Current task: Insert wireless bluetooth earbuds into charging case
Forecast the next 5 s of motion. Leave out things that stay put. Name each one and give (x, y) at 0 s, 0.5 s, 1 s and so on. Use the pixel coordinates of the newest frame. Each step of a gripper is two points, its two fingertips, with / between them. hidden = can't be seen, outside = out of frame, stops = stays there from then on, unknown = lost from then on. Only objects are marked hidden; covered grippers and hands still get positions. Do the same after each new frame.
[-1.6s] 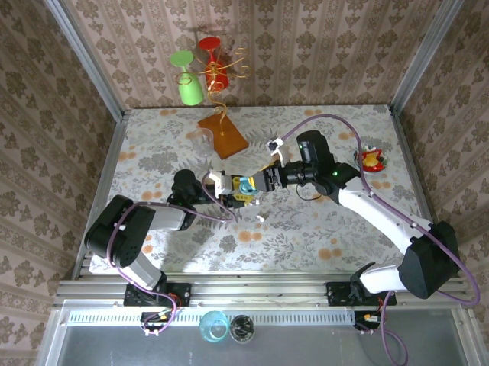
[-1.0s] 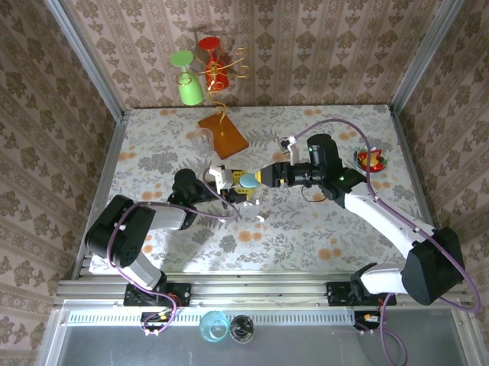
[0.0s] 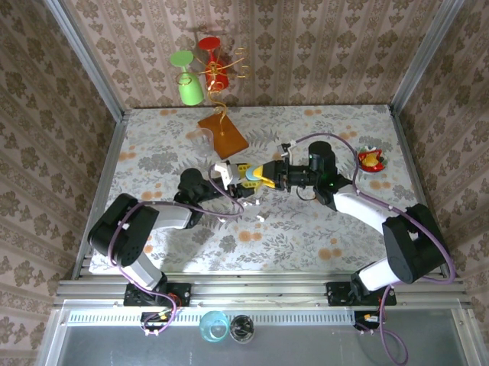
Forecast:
light blue charging case: (254, 174) (287, 189) (308, 200) stops
robot's left gripper: (258, 170)/(262, 180) (245, 164)/(256, 190) (237, 169)/(251, 193) (222, 161)/(241, 181) (220, 173)/(234, 190) (215, 180)/(228, 195) (219, 185)/(227, 194) (216, 183)/(223, 191) (234, 184)/(238, 194) (250, 192)/(251, 203) (251, 191)/(252, 202)
robot's right gripper: (256, 172)/(257, 175) (294, 179)/(297, 183) (306, 194)/(311, 199) (309, 185)/(323, 192) (302, 189)/(318, 194) (302, 191)/(317, 196) (300, 185)/(316, 190) (297, 185)/(312, 189) (276, 178)/(288, 178) (257, 190)/(265, 191) (254, 195)/(259, 196)

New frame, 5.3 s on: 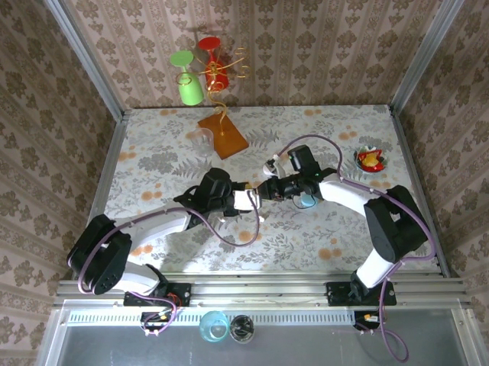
white charging case: hidden hidden (269, 175) (261, 184) (260, 186) (250, 187) (239, 188) (228, 188) (226, 194) (223, 201) (220, 207)
robot's left gripper: (251, 190)/(253, 202) (248, 170)/(261, 196) (256, 175)/(263, 195) (261, 184)/(263, 198) (262, 189)/(262, 195) (261, 189)/(262, 194) (255, 189)/(257, 194) (232, 193)/(234, 197) (223, 205)/(225, 210) (220, 210)/(222, 215) (220, 211)/(222, 215)
robot's right gripper: (254, 195)/(256, 195) (271, 180)/(273, 179) (275, 177)/(276, 173) (268, 188)/(268, 184) (266, 191)/(266, 186) (265, 180)/(270, 168) (270, 167)/(278, 157) (266, 176)/(280, 170) (240, 192)/(252, 182) (239, 203)/(247, 194) (241, 207)/(247, 198)

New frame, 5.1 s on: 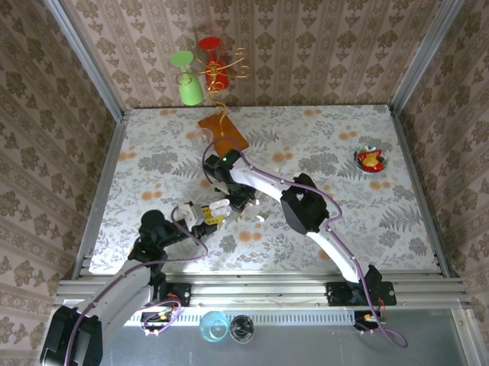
white charging case: (220, 207) (220, 207) (222, 209) (222, 207) (224, 201) (230, 192) (235, 188) (234, 186) stops
white earbud: (247, 204) (247, 204) (247, 206) hidden hidden hidden hidden hidden hidden hidden (231, 185)
robot's left gripper: (220, 211)/(222, 215) (220, 211)/(222, 216) (221, 212)/(223, 217) (220, 211)/(222, 216) (221, 208)/(224, 212) (231, 197)/(233, 201) (238, 191)/(240, 195) (238, 188)/(240, 193) stops
robot's right gripper: (241, 208)/(248, 198) (242, 207)/(247, 199) (243, 207)/(246, 202) (243, 197)/(247, 193) (244, 175)/(248, 172) (243, 166)/(246, 163) (234, 176)/(237, 172) (228, 187)/(230, 182) (227, 189)/(229, 184) (227, 190)/(230, 182) (230, 183)/(239, 167)

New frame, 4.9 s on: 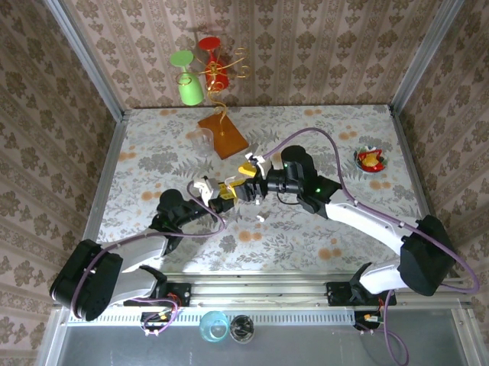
white charging case: (234, 183) (233, 183) (233, 182) (233, 182) (234, 181) (229, 180) (219, 179) (216, 179) stops
white earbud: (231, 185) (231, 185) (231, 185) (231, 185) (231, 185) (226, 185) (217, 184) (214, 184) stops
robot's left gripper: (236, 187)/(239, 191) (236, 187)/(239, 192) (236, 187)/(239, 191) (236, 186)/(239, 191) (235, 186)/(238, 190) (234, 186)/(237, 190) (219, 184)/(222, 188) stops
robot's right gripper: (230, 184)/(238, 168) (231, 187)/(244, 167) (230, 189)/(244, 170) (232, 188)/(246, 169) (236, 185)/(251, 167) (243, 188)/(257, 171) (259, 194)/(275, 190) (249, 197)/(265, 194) (243, 196)/(258, 193) (250, 209)/(262, 206) (252, 202)/(260, 201)

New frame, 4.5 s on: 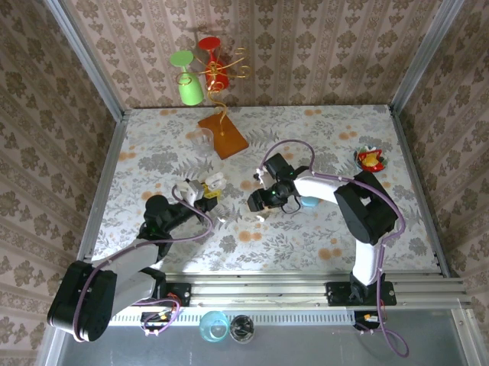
robot's right gripper: (249, 207)/(261, 204) (252, 203)/(260, 201) (254, 201)/(259, 201) (272, 194)/(275, 193) (280, 200)/(283, 198) (271, 207)/(278, 203) (273, 207)/(276, 205) (271, 206)/(280, 202) (270, 199)/(280, 196) (275, 200)/(282, 199) (276, 203)/(280, 203)

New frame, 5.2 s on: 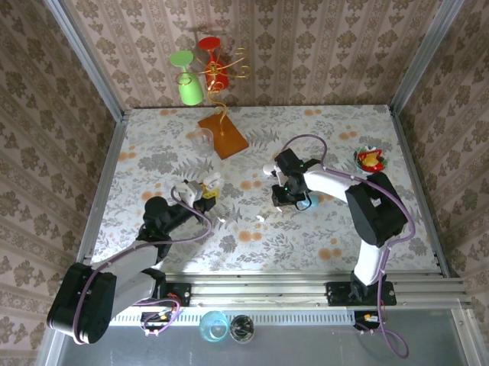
white charging case: (213, 181) (226, 179) (238, 176) (243, 174) (242, 173) (241, 172) stops
white earbud: (211, 187) (223, 184) (235, 181) (240, 179) (239, 177) (238, 176) stops
white earbud: (280, 208) (268, 193) (257, 177) (251, 170) (249, 170) (247, 170) (246, 171) (245, 172) (242, 173) hidden (240, 175)
robot's left gripper: (214, 185)/(218, 189) (224, 185)/(228, 189) (242, 180)/(245, 184) (245, 179)/(248, 183) (244, 178)/(247, 182) stops
robot's right gripper: (276, 202)/(279, 201) (275, 175)/(278, 175) (266, 161)/(268, 160) (252, 167)/(254, 166) (252, 166)/(253, 165) (250, 168)/(254, 166) (249, 168)/(255, 165) (247, 170)/(252, 168) (241, 171)/(246, 168) (238, 173)/(245, 168) (234, 174)/(244, 167)

